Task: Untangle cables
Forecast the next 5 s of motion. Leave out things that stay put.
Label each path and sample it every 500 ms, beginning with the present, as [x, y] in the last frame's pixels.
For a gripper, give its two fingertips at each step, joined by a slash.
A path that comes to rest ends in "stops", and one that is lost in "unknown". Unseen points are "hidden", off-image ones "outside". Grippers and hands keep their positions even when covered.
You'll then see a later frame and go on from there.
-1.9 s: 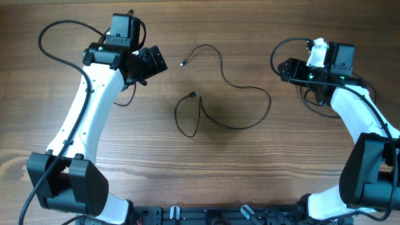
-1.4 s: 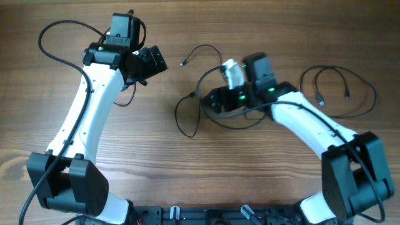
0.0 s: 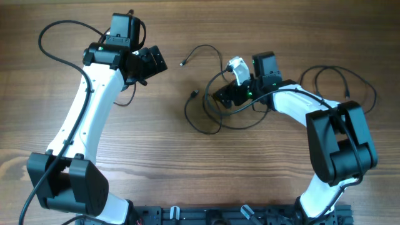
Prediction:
long black USB cable: [225, 97] [225, 95] [225, 93] [241, 77] [268, 54] [272, 58] stops
thin black cable: [119, 61] [119, 61] [119, 61] [119, 61] [119, 61] [119, 61] [119, 61] [119, 61] [119, 61] [126, 64] [154, 80]
robot's left gripper: [132, 78]/[160, 64] [131, 78]/[160, 64] [132, 78]/[160, 64] [132, 78]/[160, 64] [132, 78]/[160, 64] [132, 78]/[160, 64] [132, 78]/[160, 64] [131, 65]/[159, 51] [100, 73]/[100, 73] [135, 95]/[136, 95] [188, 122]/[188, 122]
robot's right gripper: [214, 95]/[230, 84] [208, 102]/[227, 84] [222, 86]/[227, 82] [231, 74]/[231, 73] [272, 31]/[273, 31] [281, 39]/[300, 42] [264, 49]/[284, 51] [227, 73]/[245, 72] [209, 95]/[209, 95] [213, 108]/[213, 108] [225, 109]/[226, 109]

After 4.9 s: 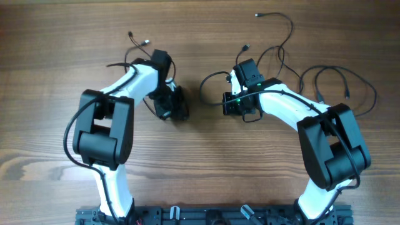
thin black cable: [154, 79] [157, 83] [159, 84] [159, 84] [157, 92] [156, 94] [157, 100] [191, 67] [319, 47] [301, 79] [296, 83]
robot's left gripper: [186, 117]/[186, 117] [135, 80]/[137, 78] [81, 105]/[95, 77] stops
robot's right gripper: [225, 110]/[225, 110] [195, 100]/[209, 99] [155, 79]/[172, 69] [143, 100]/[160, 87] [152, 116]/[169, 107] [142, 124]/[165, 108] [155, 124]/[155, 124] [188, 76]/[188, 76] [322, 47]/[322, 47] [298, 82]/[322, 87] [290, 74]/[319, 81]

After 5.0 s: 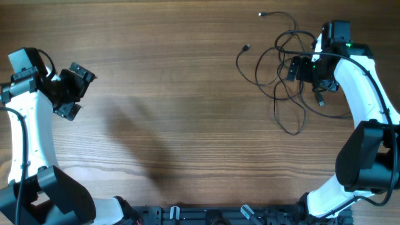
robot's left gripper: [81, 105]/[95, 77] [81, 105]/[95, 77] [81, 105]/[95, 77] [81, 105]/[95, 78] [81, 105]/[95, 78] [81, 105]/[95, 78] [81, 105]/[95, 78] [100, 107]/[121, 83] [110, 80]/[135, 71] [119, 131]/[143, 122] [103, 120]/[134, 118]
robot's right gripper: [290, 74]/[319, 81] [291, 58]/[320, 65] [354, 55]/outside [350, 129]/outside [311, 109]/[348, 107] [296, 113]/[327, 115] stops

